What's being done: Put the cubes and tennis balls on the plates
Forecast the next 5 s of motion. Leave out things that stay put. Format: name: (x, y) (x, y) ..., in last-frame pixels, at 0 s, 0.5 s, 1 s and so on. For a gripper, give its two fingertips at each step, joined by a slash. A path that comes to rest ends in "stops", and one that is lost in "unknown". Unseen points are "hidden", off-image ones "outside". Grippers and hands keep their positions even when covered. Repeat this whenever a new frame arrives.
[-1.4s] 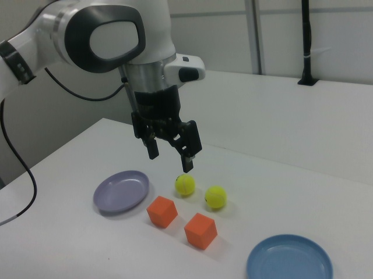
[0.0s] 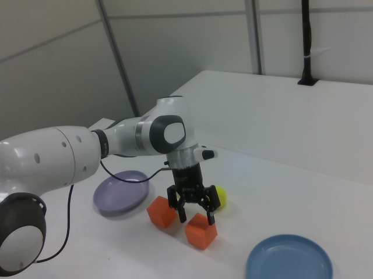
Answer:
orange cube: (200, 231) (220, 235) (240, 238) (261, 242) (271, 246) (281, 250) (286, 252) stops
orange cube: (162, 212) (162, 212) (162, 212) (162, 212) (162, 212) (162, 212) (162, 212) (162, 212) (163, 212) (196, 210) (234, 213)
gripper: (212, 224)/(186, 222) (212, 231)/(187, 230) (212, 221)/(196, 221) (268, 242)/(249, 238) (293, 238)/(267, 232) (258, 205)/(232, 196) (177, 192)/(154, 188) (166, 203)/(143, 201) (176, 214)/(154, 214) (184, 202)/(170, 201) (250, 227)/(234, 224)

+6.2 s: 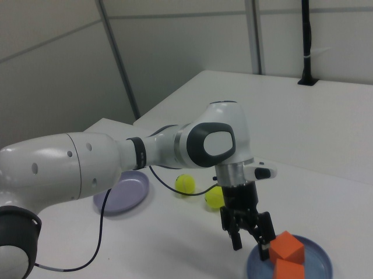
yellow tennis ball: (216, 197) (216, 197) (214, 197) (211, 198) (205, 205) (195, 216) (186, 227) (180, 239) (177, 245) (175, 246) (175, 237)
gripper: (265, 258)/(240, 249) (237, 205)/(213, 202) (225, 188)/(202, 188) (227, 193)/(205, 194) (222, 195)/(211, 196) (222, 194)/(201, 196) (206, 213)/(182, 215) (183, 226)/(158, 230) (187, 246)/(161, 252) (185, 258)/(158, 264) (189, 255)/(169, 261)

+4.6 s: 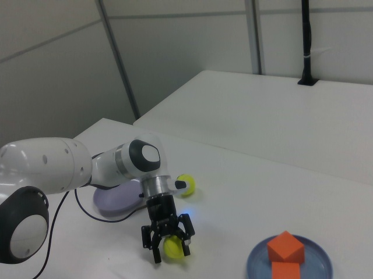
yellow tennis ball: (175, 246) (176, 235) (167, 224) (145, 213) (124, 202) (116, 199) stops
yellow tennis ball: (185, 184) (185, 184) (185, 184) (185, 184) (185, 184) (185, 184) (185, 185) (187, 186) (187, 185) (183, 178) (165, 181)
gripper: (187, 256)/(161, 263) (189, 255)/(171, 260) (176, 207)/(161, 212) (139, 188)/(125, 192) (126, 196)/(105, 202) (137, 176)/(117, 182) (185, 166)/(166, 169) (196, 180)/(176, 183) (201, 191)/(184, 195) (198, 187)/(184, 190) (155, 167)/(141, 168)

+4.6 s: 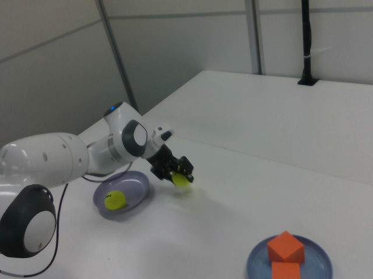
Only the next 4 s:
yellow tennis ball: (182, 177) (161, 182) (140, 188) (135, 190) stops
gripper: (192, 181)/(179, 183) (146, 171)/(132, 173) (145, 189)/(129, 192) (147, 162)/(127, 164) (186, 152)/(162, 152) (192, 153)/(167, 149) (196, 155)/(170, 151) (201, 158)/(176, 153) (201, 158)/(175, 154)

